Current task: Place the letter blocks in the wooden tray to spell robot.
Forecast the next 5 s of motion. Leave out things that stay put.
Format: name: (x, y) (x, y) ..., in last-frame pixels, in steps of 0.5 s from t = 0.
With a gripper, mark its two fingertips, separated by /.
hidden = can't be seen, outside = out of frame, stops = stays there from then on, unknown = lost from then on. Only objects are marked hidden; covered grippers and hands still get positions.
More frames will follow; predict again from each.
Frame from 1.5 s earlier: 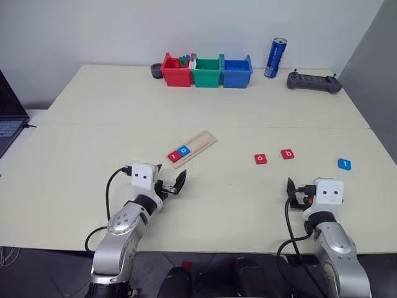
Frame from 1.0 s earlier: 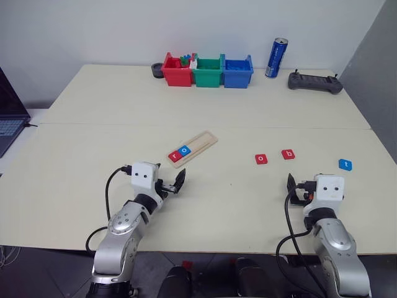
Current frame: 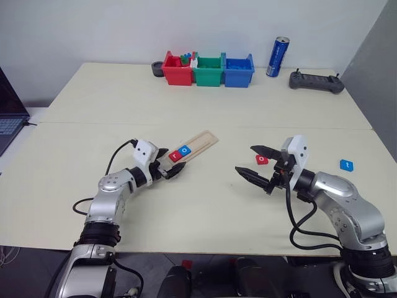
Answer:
wooden tray: (193, 149) (193, 149) (193, 149) (194, 149) (197, 151) (221, 188) (231, 186) (251, 189) stops
red letter r block: (175, 156) (175, 156) (175, 156) (176, 156) (179, 158) (197, 188) (207, 184) (225, 184) stops
blue letter o block: (184, 150) (184, 150) (184, 150) (185, 151) (188, 152) (210, 187) (219, 184) (238, 185) stops
left gripper: (169, 150)/(186, 162) (171, 148)/(188, 161) (174, 147)/(189, 161) (176, 146)/(191, 161) (181, 148)/(193, 163) (206, 178)/(208, 201) (215, 174)/(217, 197) (235, 176)/(236, 199) (234, 175)/(234, 199) (233, 174)/(233, 200) (220, 158)/(221, 184)
right gripper: (235, 167)/(250, 147) (234, 165)/(250, 146) (233, 163)/(250, 145) (232, 161)/(250, 143) (234, 161)/(251, 143) (247, 207)/(256, 178) (248, 207)/(256, 179) (252, 202)/(261, 176) (264, 201)/(275, 176) (272, 201)/(284, 177) (270, 199)/(283, 176)

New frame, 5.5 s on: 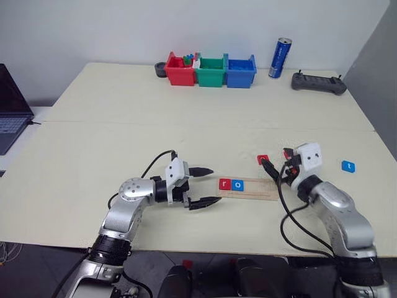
red letter o block: (261, 159) (261, 159) (261, 159) (262, 159) (301, 164) (321, 174) hidden (321, 174) hidden hidden (321, 174)
red letter b block: (288, 154) hidden hidden (288, 154) (288, 154) (288, 154) (288, 154) (288, 154) (288, 154) (299, 166) (302, 199)
right gripper: (262, 159)/(283, 148) (257, 160)/(278, 151) (255, 160)/(272, 154) (256, 160)/(269, 156) (295, 165)/(308, 161) (313, 174)/(328, 173) (285, 158)/(310, 153) (279, 158)/(301, 153) (282, 155)/(295, 152) (292, 168)/(306, 164) (294, 199)/(309, 196)

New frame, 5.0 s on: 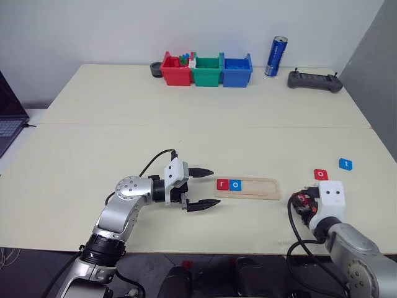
red letter b block: (302, 199) (302, 199) (301, 198) (303, 199) (301, 197) (282, 188) (262, 179) (254, 183) (250, 186) stops
right gripper: (294, 199)/(309, 196) (285, 197)/(315, 191) (309, 211)/(323, 189) (301, 216)/(303, 189) (298, 204)/(299, 188) (279, 195)/(280, 180) (260, 186)/(261, 173) (252, 192)/(254, 173) (250, 197)/(251, 172) (275, 176)/(286, 154) (308, 167)/(334, 163)

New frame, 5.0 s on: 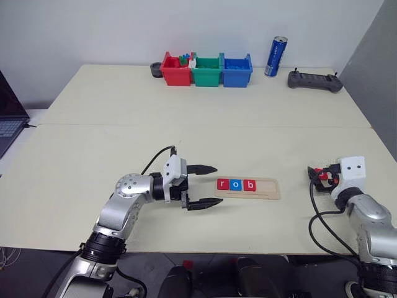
red letter o block: (321, 174) (321, 174) (321, 175) (316, 190) (305, 194) (304, 195) (307, 197) (307, 197) (293, 187) (270, 177) (262, 184)
right gripper: (308, 167)/(334, 163) (306, 170)/(332, 168) (314, 175)/(329, 173) (309, 191)/(323, 188) (296, 199)/(309, 190) (291, 209)/(301, 187) (293, 210)/(297, 185) (300, 210)/(302, 185) (289, 194)/(291, 181) (267, 184)/(270, 171) (259, 191)/(261, 178)

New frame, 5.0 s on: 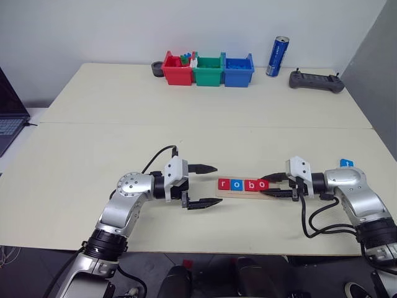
right gripper: (259, 191)/(261, 178) (261, 192)/(262, 179) (262, 196)/(264, 172) (285, 168)/(301, 151) (303, 162)/(330, 153) (285, 178)/(298, 169) (274, 185)/(274, 183) (269, 184)/(269, 183) (267, 186)/(267, 184) (266, 178)/(268, 176) (290, 155)/(295, 148)

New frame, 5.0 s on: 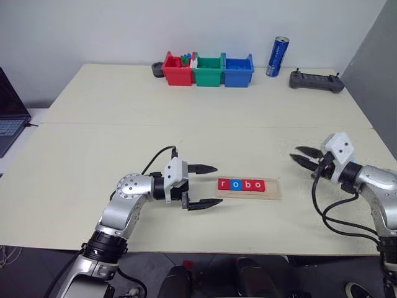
blue letter t block: hidden (346, 165) (346, 165) (347, 164) (333, 172) (317, 183) (300, 193) (300, 193) (300, 193) (297, 189) (282, 179)
right gripper: (290, 155)/(295, 148) (331, 153)/(355, 153) (332, 158)/(356, 162) (339, 162)/(354, 165) (328, 166)/(346, 166) (313, 170)/(338, 167) (299, 174)/(329, 168) (294, 186)/(312, 169) (296, 203)/(302, 179) (293, 196)/(295, 183) (279, 186)/(280, 173)

